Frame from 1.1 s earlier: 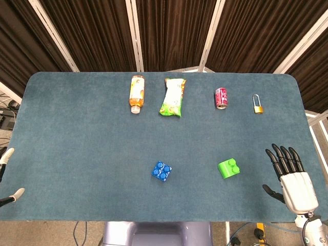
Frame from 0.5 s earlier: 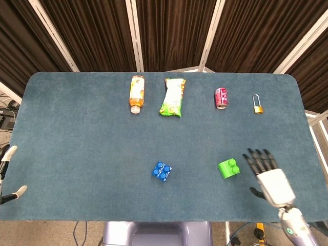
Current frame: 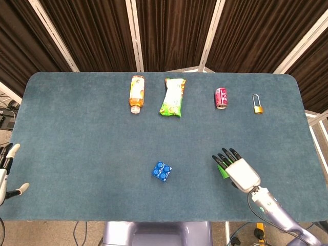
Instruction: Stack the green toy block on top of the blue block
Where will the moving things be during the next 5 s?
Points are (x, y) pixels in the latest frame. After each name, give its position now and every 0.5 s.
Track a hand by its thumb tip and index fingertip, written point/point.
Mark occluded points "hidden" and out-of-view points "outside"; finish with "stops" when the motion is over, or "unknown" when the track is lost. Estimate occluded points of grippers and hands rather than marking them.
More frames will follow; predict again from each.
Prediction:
green toy block: (229, 168) (225, 168) (218, 169) (210, 170) hidden hidden hidden hidden hidden hidden hidden
left robot hand: (28, 184)/(19, 145) (28, 183)/(19, 144) (29, 183)/(20, 144) (28, 182)/(19, 143) (26, 180)/(15, 141) (24, 178)/(13, 140) (25, 178)/(14, 140) (26, 179)/(16, 140) (27, 179)/(18, 141) stops
right robot hand: (230, 181)/(213, 156) (227, 176)/(212, 158) (221, 175)/(207, 161) (196, 178)/(182, 170) (163, 180)/(152, 179) (153, 177)/(142, 176) (152, 176)/(142, 174) (154, 176)/(143, 175) (157, 176)/(147, 174) (159, 175)/(149, 174) (162, 176)/(151, 172)

